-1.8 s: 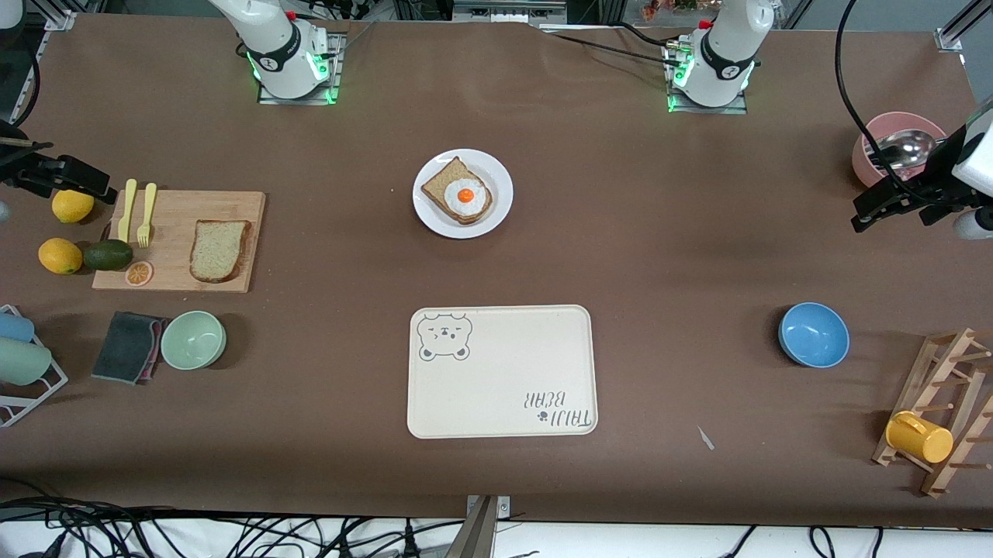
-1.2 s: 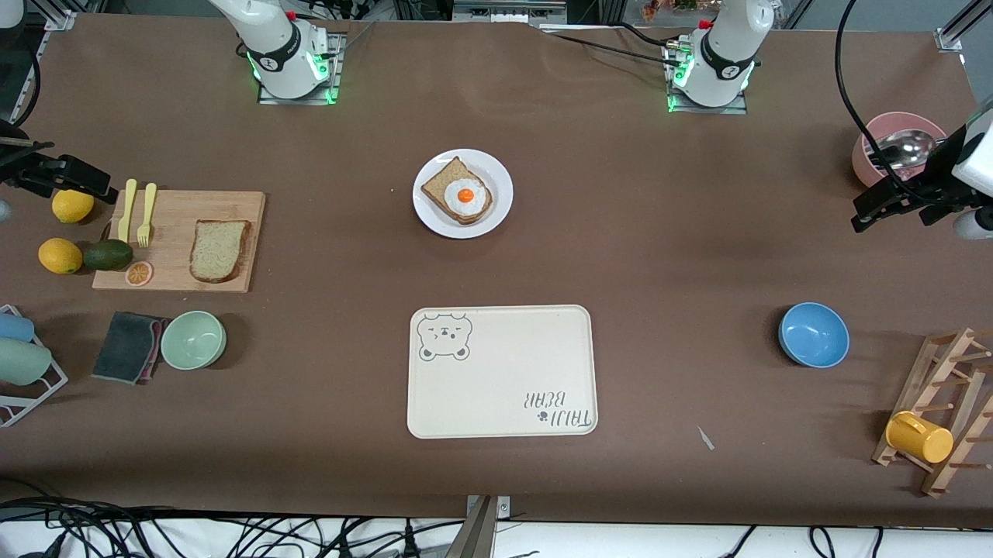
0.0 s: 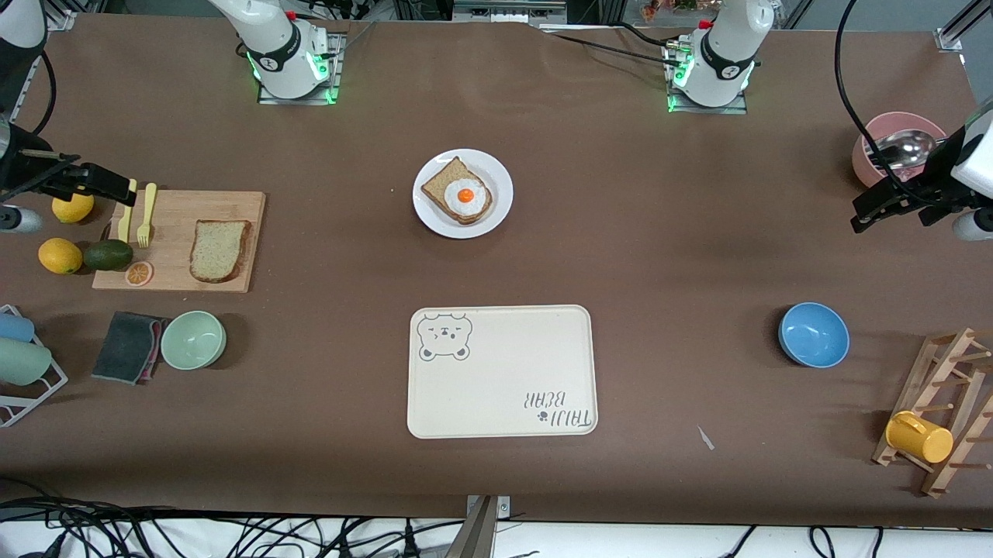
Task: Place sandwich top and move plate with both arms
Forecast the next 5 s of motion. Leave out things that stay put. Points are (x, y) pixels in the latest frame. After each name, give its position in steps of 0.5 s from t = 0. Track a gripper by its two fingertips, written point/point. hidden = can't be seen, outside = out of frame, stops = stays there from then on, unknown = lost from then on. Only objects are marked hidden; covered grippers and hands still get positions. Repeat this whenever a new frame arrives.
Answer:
robot's right gripper: (73, 196)/(130, 201) (84, 196)/(140, 200) (81, 209)/(140, 214) (138, 231)/(188, 236) (194, 238)/(225, 242) (215, 249)/(244, 250) (220, 252)/(247, 253) (223, 255)/(246, 255) (228, 255)/(238, 255) (220, 254)/(223, 255) (217, 257)/(220, 257)

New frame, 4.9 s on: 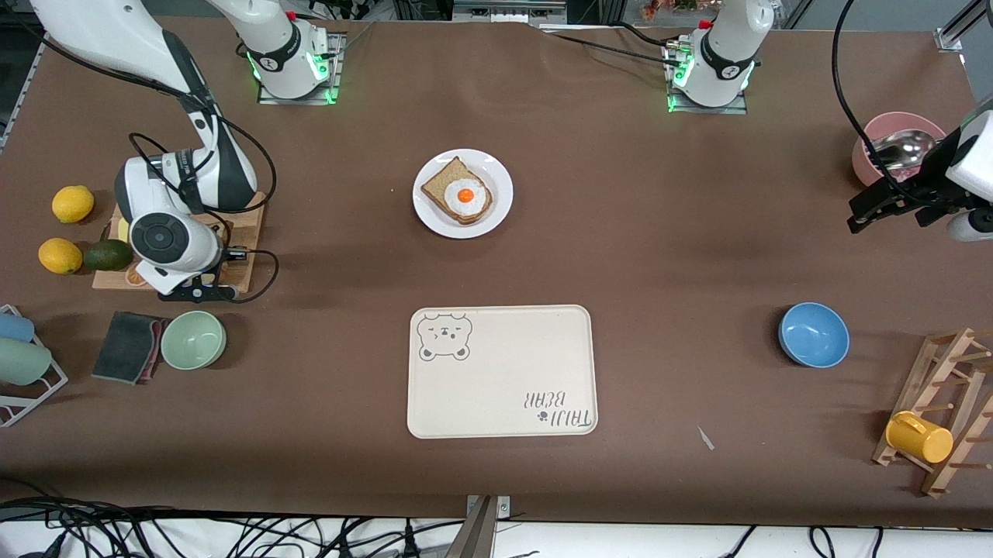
plain bread slice: hidden hidden hidden (428, 189) (442, 187) (455, 186) hidden (458, 186) stops
robot's left gripper: (853, 226)/(916, 221) (854, 226)/(917, 221) (854, 226)/(917, 221) (854, 226)/(917, 221) (854, 226)/(918, 221) (854, 226)/(918, 221) (854, 226)/(918, 221) (854, 226)/(918, 221) (851, 227)/(914, 221) (817, 255)/(875, 251) (763, 274)/(811, 271)
robot's right gripper: (219, 257)/(221, 257) (238, 256)/(240, 256) (331, 229)/(333, 229) (437, 191)/(439, 192) (475, 183)/(477, 183) (466, 186)/(481, 189) (455, 192)/(496, 202) (365, 230)/(414, 234) (265, 256)/(316, 254) (188, 256)/(238, 256) (72, 222)/(128, 228)

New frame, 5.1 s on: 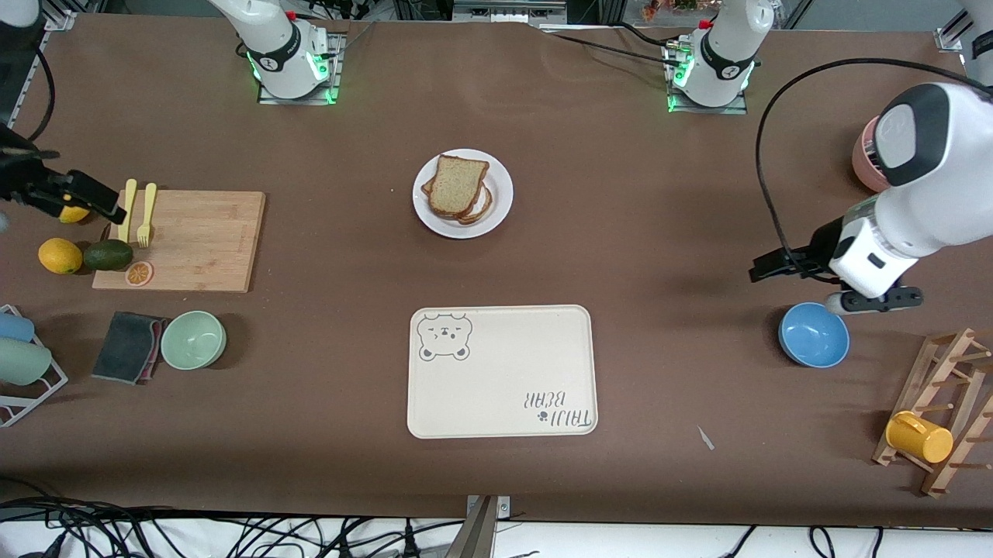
robot's left gripper: (753, 275)/(800, 272) (684, 265)/(722, 265) (640, 243)/(669, 250) (587, 228)/(611, 237) (539, 215)/(562, 224) (511, 195)/(534, 205) (500, 196)/(523, 205) (495, 195)/(513, 201) (499, 197)/(505, 199) stops
robot's right gripper: (64, 213)/(121, 220) (58, 198)/(119, 200) (66, 194)/(126, 196) (70, 194)/(130, 195) stops

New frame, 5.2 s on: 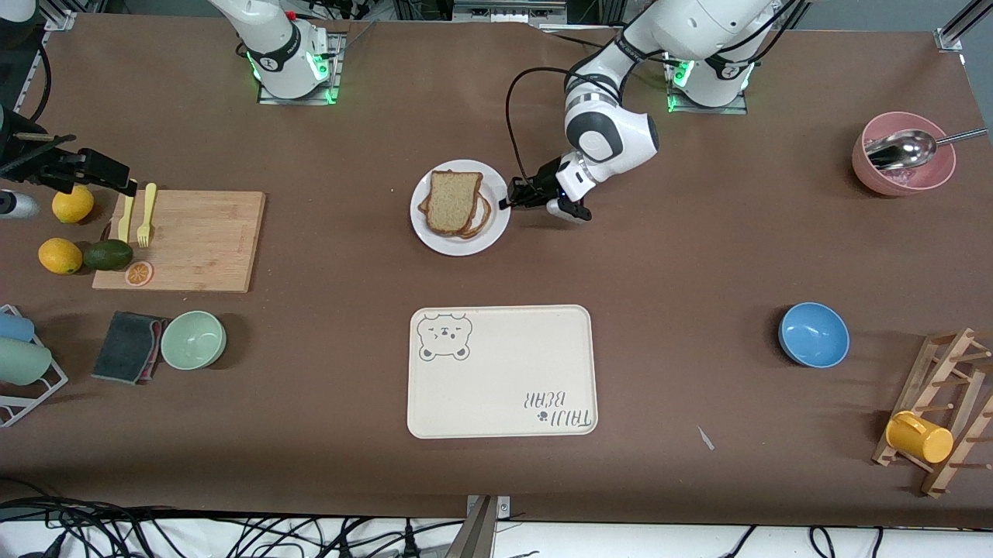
plain bread slice: (453, 203) (461, 220) (467, 245) (477, 300) (489, 347) (487, 352) stops
white plate: (461, 208) (468, 224) (474, 250) (486, 305) (498, 350) (497, 354) stops
bread slice with fried egg: (456, 206) (464, 223) (470, 248) (481, 305) (493, 350) (491, 355) stops
robot's left gripper: (500, 207)/(501, 207) (509, 220)/(510, 220) (518, 241)/(519, 241) (529, 286)/(530, 287) (543, 335)/(544, 335) (535, 336)/(536, 336) (538, 343)/(543, 343) (549, 355)/(562, 355) (569, 370)/(585, 365) (575, 374)/(590, 368) (592, 380)/(607, 370)

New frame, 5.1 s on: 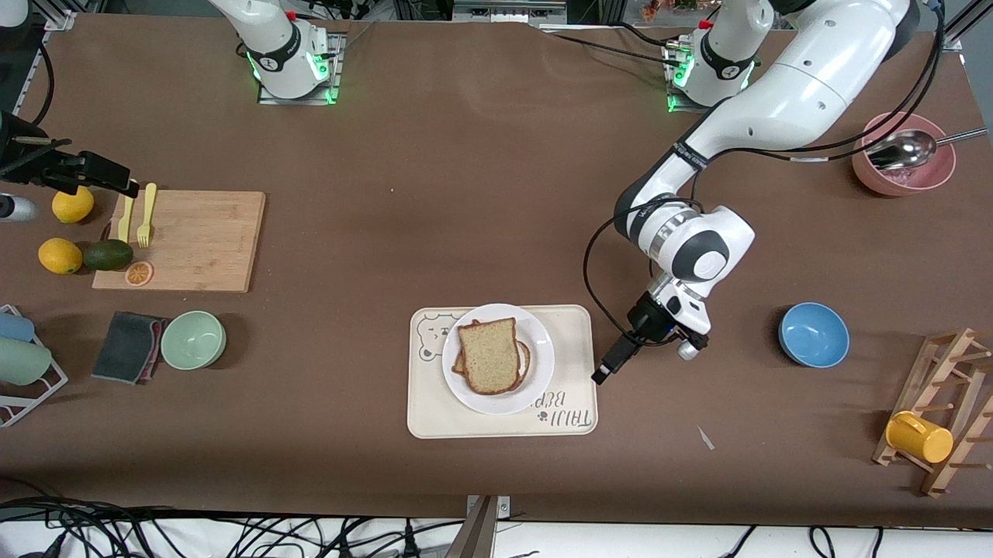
robot's left gripper: (595, 382)/(609, 372) (614, 401)/(624, 386) (642, 424)/(653, 409) (675, 412)/(698, 403) (712, 371)/(748, 366) (774, 312)/(821, 306) (838, 255)/(896, 247) (855, 233)/(916, 224) (855, 221)/(916, 212) (845, 220)/(907, 212) (838, 218)/(897, 212)

